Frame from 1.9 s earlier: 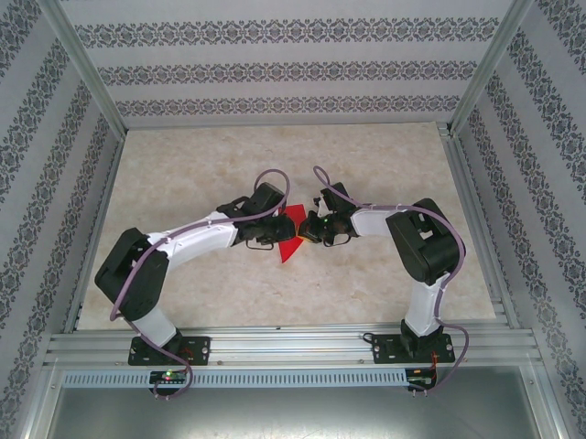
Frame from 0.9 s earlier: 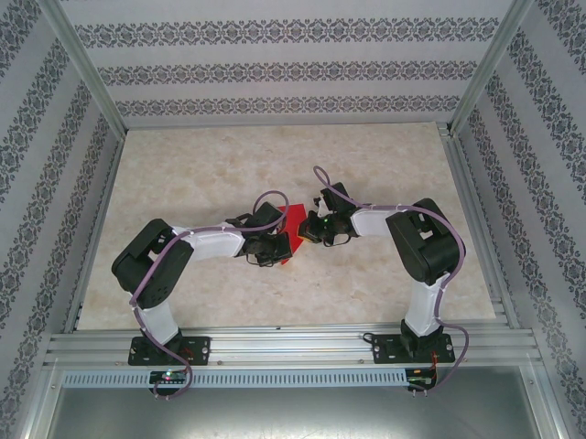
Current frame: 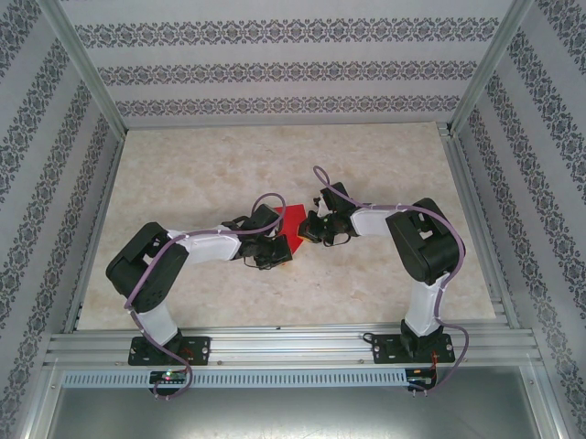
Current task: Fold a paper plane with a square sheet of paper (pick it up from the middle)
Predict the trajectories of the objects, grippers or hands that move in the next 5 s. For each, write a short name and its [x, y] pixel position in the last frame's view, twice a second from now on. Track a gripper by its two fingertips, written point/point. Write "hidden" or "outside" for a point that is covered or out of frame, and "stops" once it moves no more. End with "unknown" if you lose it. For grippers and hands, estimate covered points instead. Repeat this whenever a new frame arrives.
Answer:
robot's right gripper: [299, 236]/[299, 236] [299, 236]/[299, 236] [299, 236]/[299, 236] [299, 236]/[299, 236] [299, 236]/[299, 236] [299, 236]/[299, 236] [294, 234]/[294, 234] [290, 251]/[290, 251] [299, 238]/[299, 238] [313, 221]/[313, 221] [289, 244]/[289, 244]

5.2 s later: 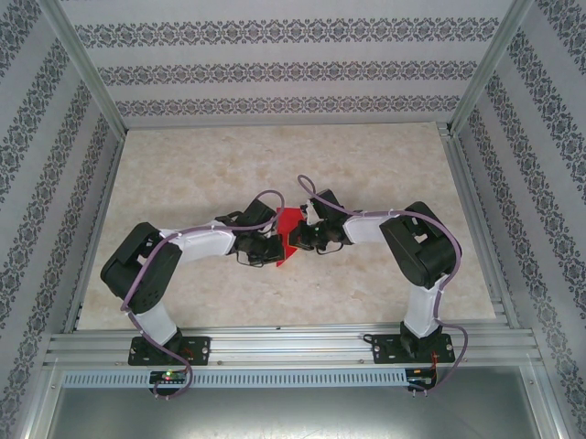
robot's left gripper: [281, 259]/[282, 258] [286, 255]/[286, 255] [280, 264]/[281, 264] [276, 263]/[277, 263] [283, 258]/[284, 258] [279, 265]/[280, 265] [288, 238]/[289, 237] [281, 239]/[282, 239] [280, 240]/[281, 240] [281, 240]/[281, 240] [274, 232]/[287, 231]
robot's right gripper: [290, 244]/[290, 244] [290, 243]/[290, 243] [291, 243]/[291, 243] [291, 243]/[291, 243] [291, 243]/[291, 243] [291, 243]/[291, 243] [305, 224]/[312, 229] [309, 230]/[318, 236] [306, 233]/[313, 238] [302, 232]/[307, 236] [306, 235]/[306, 235]

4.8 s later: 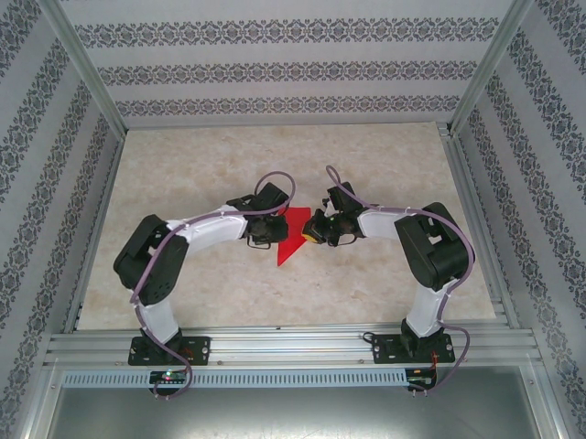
red folded paper: [292, 230] [299, 226] [292, 222] [297, 219] [303, 215] [306, 214] [304, 223] [302, 232] [304, 236] [307, 239] [313, 241]
robot's left gripper: [278, 237]/[282, 236] [270, 239]/[289, 239] [266, 237]/[288, 243] [274, 238]/[292, 250] [273, 223]/[295, 237] [268, 218]/[291, 231] [277, 234]/[297, 247] [289, 239]/[300, 248] [291, 243]/[298, 250] [294, 246]/[297, 249] [300, 245]/[303, 247]
robot's right gripper: [303, 235]/[304, 235] [310, 235]/[310, 235] [301, 227]/[301, 227] [304, 230]/[304, 230] [320, 202]/[320, 202] [314, 197]/[314, 197] [307, 225]/[307, 225] [306, 230]/[306, 230] [306, 232]/[306, 232] [304, 227]/[311, 237] [313, 220]/[326, 234]

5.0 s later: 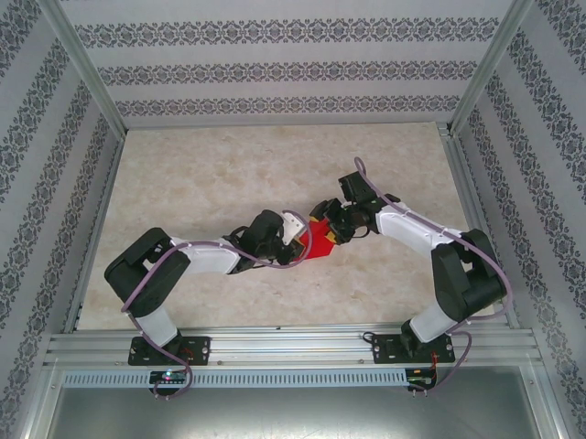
robot's left gripper: [301, 245]/[303, 247] [303, 250]/[305, 251] [309, 255]/[309, 255] [311, 257]/[312, 257] [310, 258]/[316, 259] [310, 255]/[316, 255] [314, 255]/[315, 255] [314, 252]/[315, 252] [305, 254]/[313, 254] [308, 247]/[311, 247] [315, 250]/[318, 250]
robot's right gripper: [314, 220]/[326, 234] [324, 227]/[337, 239] [322, 232]/[333, 241] [319, 237]/[329, 246] [317, 237]/[328, 245] [316, 236]/[326, 244] [316, 235]/[326, 242] stops

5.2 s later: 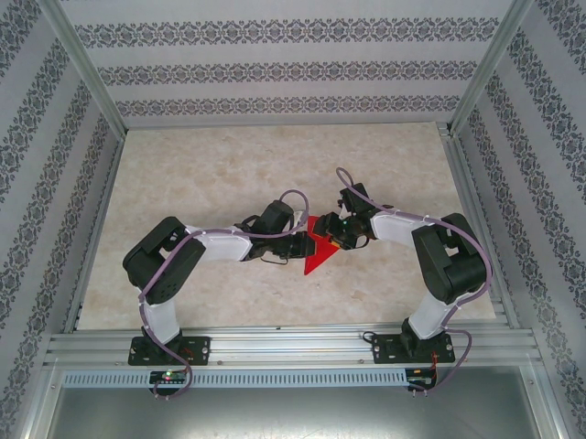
robot's left gripper: [314, 251]/[316, 251] [311, 252]/[313, 252] [311, 252]/[313, 252] [311, 249]/[314, 248] [311, 248]/[313, 248] [309, 251]/[310, 251] [308, 253]/[310, 252] [308, 251]/[311, 250] [302, 259]/[308, 258] [304, 265]/[308, 264] [306, 266]/[308, 266]

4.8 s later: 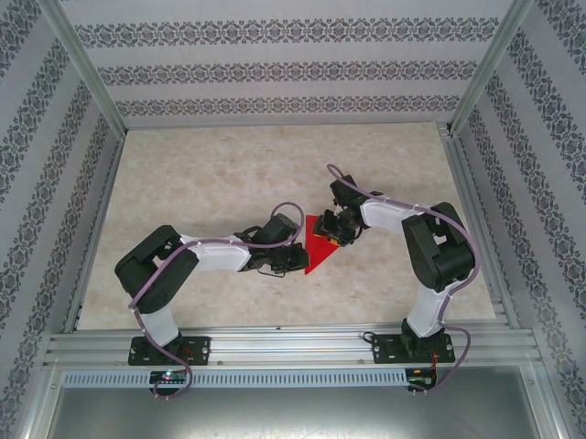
red folded paper: [320, 241] [320, 241] [320, 241] [320, 241] [320, 241] [320, 241] [320, 240] [321, 240] [321, 240] [317, 242] [307, 246]
robot's left gripper: [304, 265]/[308, 264] [306, 266]/[309, 266] [308, 258]/[312, 257] [314, 253]/[316, 252] [312, 253]/[313, 253] [311, 255]/[312, 255] [311, 255]/[312, 255] [311, 255]/[312, 255] [311, 256]/[311, 255] [309, 257]/[309, 257] [291, 262]/[292, 262]
robot's right gripper: [318, 238]/[330, 244] [318, 238]/[330, 244] [318, 238]/[330, 244] [318, 238]/[330, 244] [318, 238]/[330, 244] [318, 238]/[330, 244] [323, 236]/[335, 242] [318, 239]/[319, 239] [317, 244]/[317, 244] [336, 217]/[336, 218] [307, 229]/[308, 229]

